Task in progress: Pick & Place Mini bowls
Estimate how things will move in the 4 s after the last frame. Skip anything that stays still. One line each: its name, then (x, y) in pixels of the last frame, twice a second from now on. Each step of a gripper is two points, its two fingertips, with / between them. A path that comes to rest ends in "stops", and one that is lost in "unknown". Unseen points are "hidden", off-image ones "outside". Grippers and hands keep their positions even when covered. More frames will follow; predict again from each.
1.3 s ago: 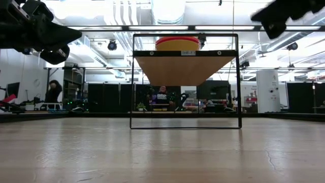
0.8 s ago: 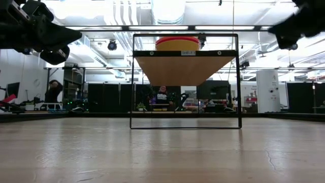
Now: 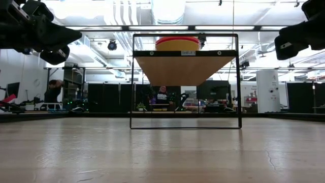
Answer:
robot's right gripper: (282, 30)/(282, 30) (266, 37)/(266, 37) stops

